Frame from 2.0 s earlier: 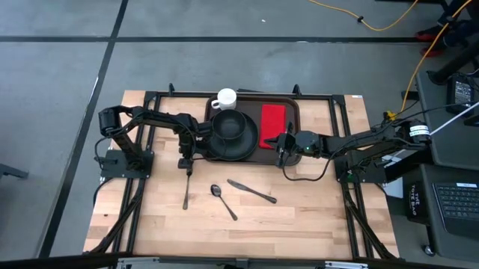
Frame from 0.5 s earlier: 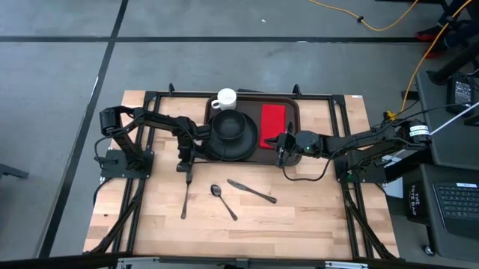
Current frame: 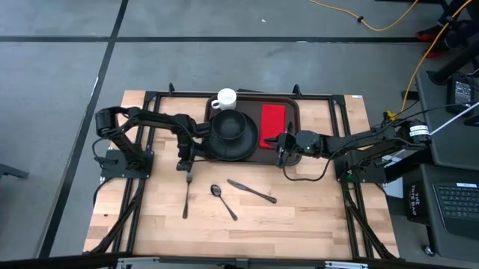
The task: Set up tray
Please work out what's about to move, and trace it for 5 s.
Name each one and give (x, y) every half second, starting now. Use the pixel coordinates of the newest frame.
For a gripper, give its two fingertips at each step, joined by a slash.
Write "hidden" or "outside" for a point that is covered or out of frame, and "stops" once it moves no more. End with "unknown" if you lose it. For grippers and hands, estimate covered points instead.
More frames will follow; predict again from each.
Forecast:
dark metal fork: (187, 195) (198, 178) (207, 157) (214, 135) (226, 117) (237, 103) (241, 98) (243, 96) stops
robot's left gripper: (190, 171)/(190, 171) (194, 157)/(194, 157) (194, 144)/(194, 144) (209, 130)/(209, 130) (221, 114)/(221, 114) (220, 96)/(220, 96) (219, 90)/(219, 91) stops
robot's right gripper: (263, 141)/(264, 140) (263, 141)/(264, 140) (263, 141)/(264, 140) (262, 139)/(263, 138) (266, 123)/(267, 121) (256, 121)/(257, 119) (239, 112)/(240, 111) (236, 108)/(238, 105) (238, 102)/(240, 98) (237, 100)/(239, 96) (238, 98)/(239, 95)

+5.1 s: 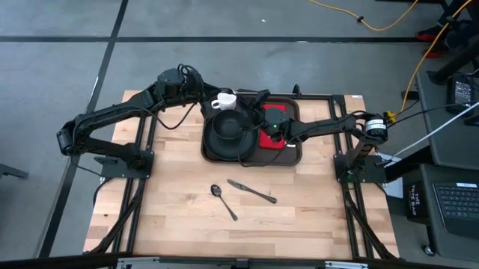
dark metal fork: (244, 93) (244, 92) (244, 91) (245, 91) (246, 91) (250, 106) (262, 115) (271, 117) (273, 119) (273, 123) (273, 125)
robot's left gripper: (220, 90)/(220, 90) (221, 91)/(221, 91) (221, 91)/(221, 91) (218, 88)/(219, 91) (212, 88)/(214, 93) (211, 101)/(212, 105) stops
robot's right gripper: (238, 98)/(239, 95) (240, 96)/(241, 93) (240, 95)/(241, 94) (242, 94)/(243, 94) (246, 97)/(247, 96) (248, 106)/(249, 105) (262, 111)/(263, 111) (270, 112)/(271, 112) (271, 118)/(272, 118) (273, 122)/(274, 122) (273, 125)/(273, 125)

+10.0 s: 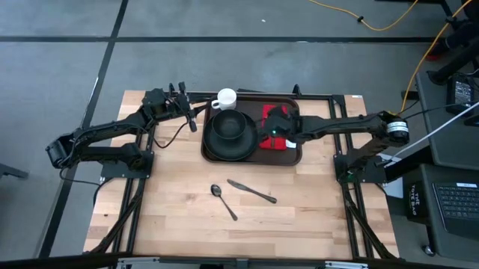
robot's left gripper: (210, 100)/(211, 103) (214, 116)/(215, 119) (216, 139)/(216, 142) (214, 152)/(214, 157) (209, 171)/(209, 176) (208, 180)/(209, 184) (209, 182)/(211, 186) (211, 183)/(213, 187) (211, 183)/(213, 187) (213, 187)/(214, 191) (213, 188)/(214, 192)
robot's right gripper: (266, 121)/(271, 118) (258, 145)/(262, 141) (255, 146)/(258, 141) (252, 152)/(255, 146) (249, 158)/(251, 153) stops

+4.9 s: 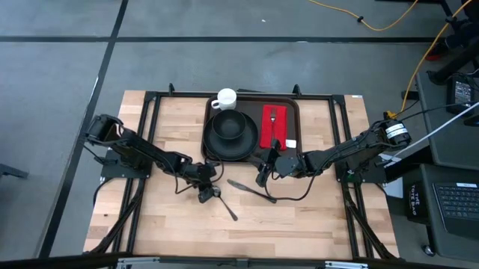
dark metal spoon: (224, 203) (224, 208) (226, 208) (231, 194) (233, 168) (234, 141) (235, 128) stops
robot's left gripper: (213, 188)/(214, 192) (215, 191)/(216, 194) (217, 193)/(217, 193) (218, 181)/(218, 181) (218, 158)/(218, 158) (217, 131)/(217, 131) (216, 118)/(216, 118) (217, 118)/(217, 118) (217, 118)/(217, 118) (217, 118)/(217, 118) (218, 121)/(218, 121)
robot's right gripper: (248, 161)/(250, 155) (248, 161)/(250, 155) (248, 161)/(250, 155) (248, 161)/(250, 155) (246, 158)/(249, 152) (243, 152)/(246, 146) (235, 141)/(237, 135) (229, 132)/(231, 127) (231, 126)/(233, 121) (232, 123)/(233, 121) (232, 123)/(233, 121)

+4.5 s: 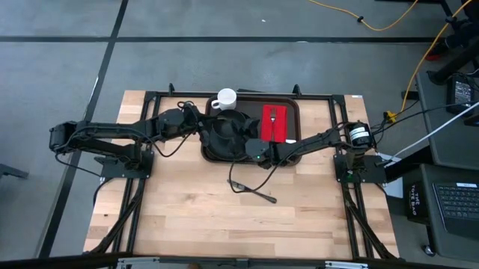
dark metal spoon: (234, 124) (234, 124) (234, 125) (234, 125) (234, 125) (236, 125) (239, 127) (248, 127) (255, 124) (260, 118) (267, 117)
robot's left gripper: (217, 118)/(217, 118) (218, 121)/(218, 121) (218, 121)/(218, 121) (218, 121)/(218, 121) (219, 122)/(219, 122) (218, 123)/(219, 124) (210, 124)/(211, 128) stops
robot's right gripper: (232, 123)/(233, 121) (232, 123)/(233, 121) (234, 122)/(234, 120) (235, 121)/(235, 120) (235, 121)/(235, 120) (238, 119)/(238, 119) (239, 123)/(239, 122) (247, 121)/(247, 121) (250, 121)/(251, 121) (255, 115)/(256, 115) (264, 113)/(265, 113)

